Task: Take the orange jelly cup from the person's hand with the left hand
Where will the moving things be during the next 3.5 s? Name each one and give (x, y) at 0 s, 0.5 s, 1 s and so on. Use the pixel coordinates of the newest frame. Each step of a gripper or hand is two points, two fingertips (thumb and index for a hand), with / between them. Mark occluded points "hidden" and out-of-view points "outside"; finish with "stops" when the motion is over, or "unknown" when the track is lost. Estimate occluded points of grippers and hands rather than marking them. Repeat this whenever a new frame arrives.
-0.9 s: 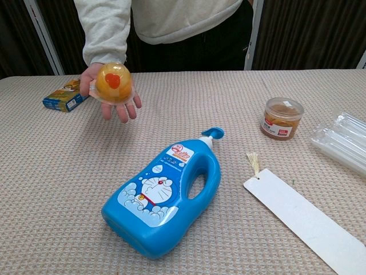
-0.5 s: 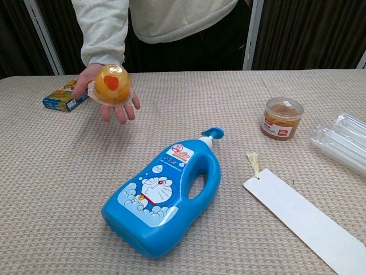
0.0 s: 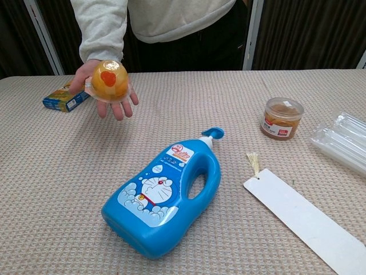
orange jelly cup: (109, 82) (109, 79) (108, 75) (109, 66) (108, 56) (63, 110) (49, 157) (67, 179)
robot gripper: outside (76, 41)/(53, 97) (128, 53)/(110, 95) (123, 53)/(110, 83) (122, 40)/(109, 75) (81, 92)/(60, 128) (67, 129)/(38, 173) (82, 137)/(47, 192)
human hand: (72, 93)/(102, 117) (71, 91)/(101, 114) (68, 87)/(98, 110) (67, 85)/(96, 106) (68, 82)/(98, 100) (70, 78)/(99, 96) (71, 74)/(100, 92) (71, 73)/(101, 91)

